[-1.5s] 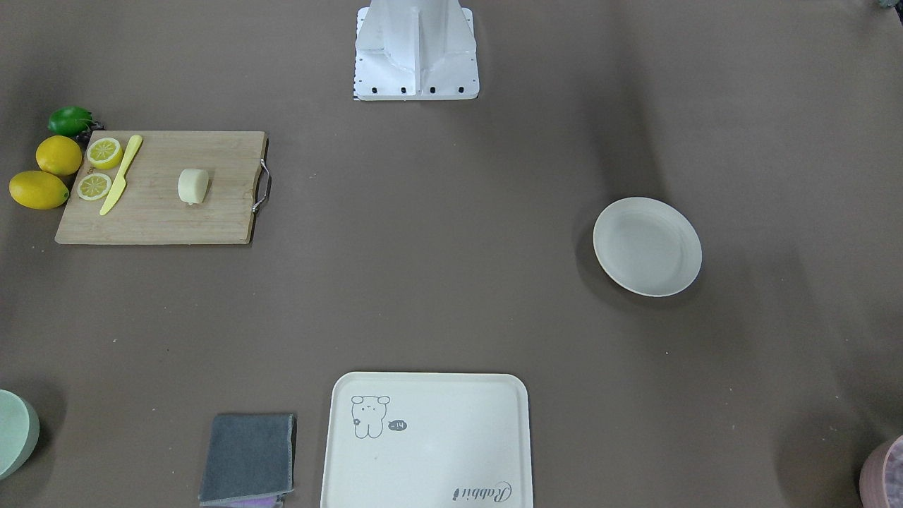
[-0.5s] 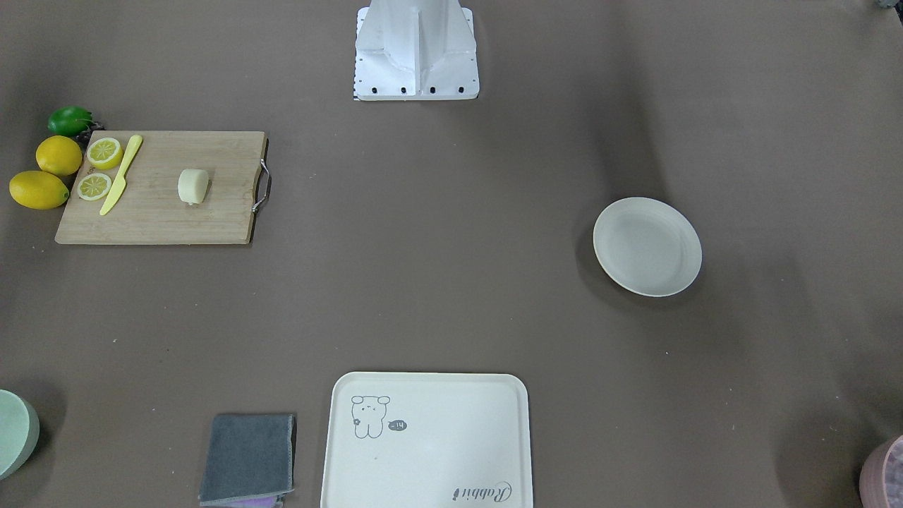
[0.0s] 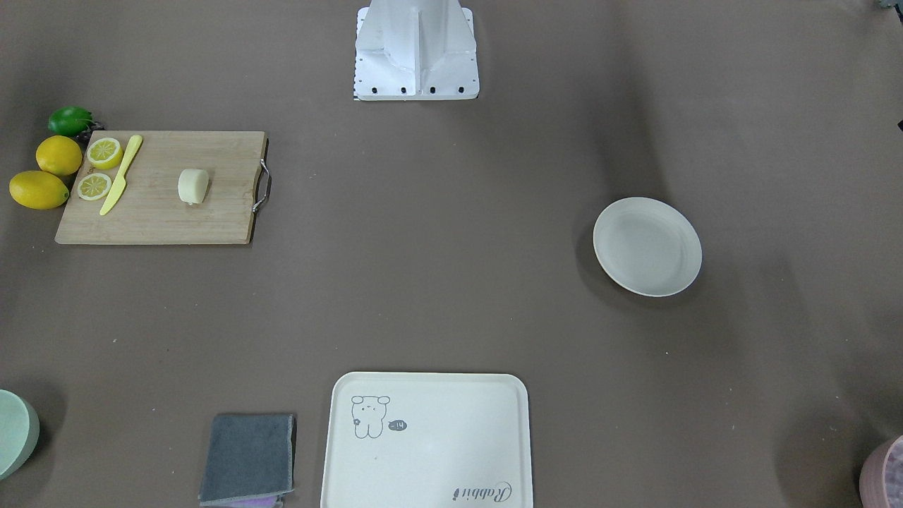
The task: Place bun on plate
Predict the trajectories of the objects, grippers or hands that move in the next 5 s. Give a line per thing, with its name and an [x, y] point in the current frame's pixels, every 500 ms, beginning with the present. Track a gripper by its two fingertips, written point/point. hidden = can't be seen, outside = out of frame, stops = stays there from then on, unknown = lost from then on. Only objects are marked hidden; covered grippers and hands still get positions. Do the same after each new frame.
round cream plate: [646, 247] [646, 247] [646, 247] [646, 247] [646, 247] [646, 247] [646, 247] [625, 239] [550, 226] [468, 212] [440, 218]
robot's left gripper: outside/[902, 131] outside/[880, 137] [902, 157]/[856, 148] [832, 188]/[790, 180] [752, 223]/[716, 216] [719, 252]/[685, 246] [699, 254]/[676, 250] [673, 245]/[672, 245] [625, 229]/[623, 229] [520, 210]/[518, 210] [474, 207]/[472, 207]
robot's right gripper: outside outside outside outside outside outside outside outside outside [88, 197]/[31, 215] [165, 195]/[111, 210]

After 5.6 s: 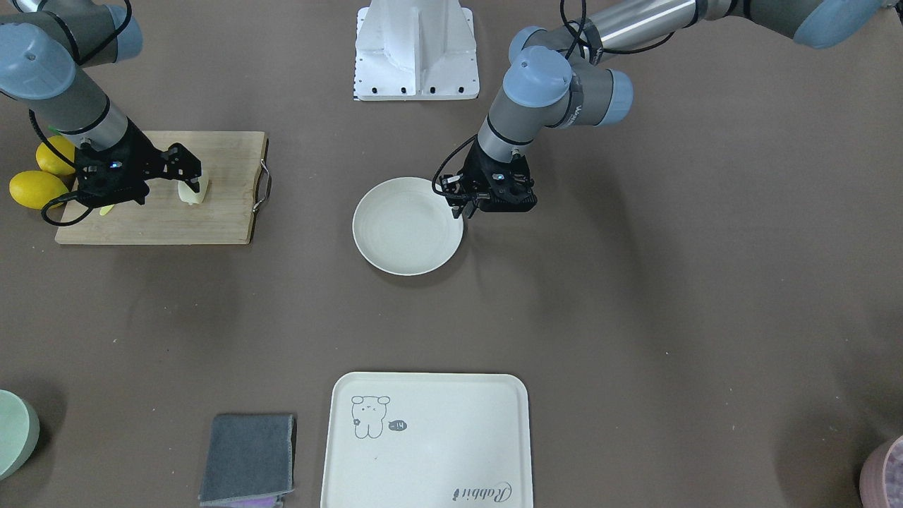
pale steamed bun: [193, 185] [193, 185] [222, 186] [267, 187] [313, 188] [348, 197] [383, 207] [412, 216] stops
robot's left gripper: [460, 216]/[456, 216] [480, 215]/[439, 217] [481, 214]/[437, 217] [479, 212]/[436, 216] [521, 221]/[478, 224] [617, 232]/[574, 233] [632, 230]/[588, 231] [633, 230]/[589, 232] [653, 230]/[609, 233] [848, 211]/[799, 207] outside
robot's right gripper: [198, 191]/[147, 201] [211, 189]/[165, 195] [210, 186]/[179, 191] [221, 188]/[214, 190] [313, 190]/[308, 191] [400, 208]/[395, 209] [411, 224]/[405, 225] [422, 221]/[397, 226] [409, 222]/[360, 231] [252, 226]/[193, 237] [52, 223]/outside

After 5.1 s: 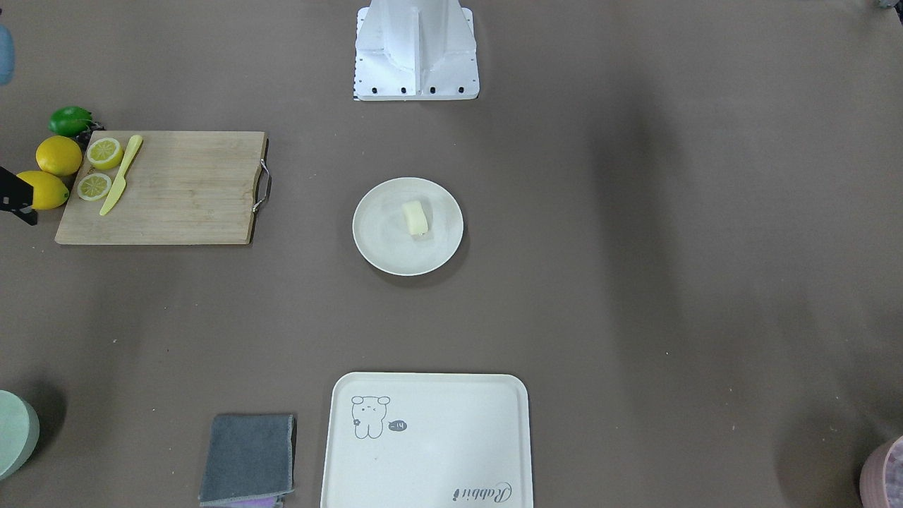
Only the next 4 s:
robot's right gripper: [35, 220]/outside outside outside outside outside outside outside outside outside

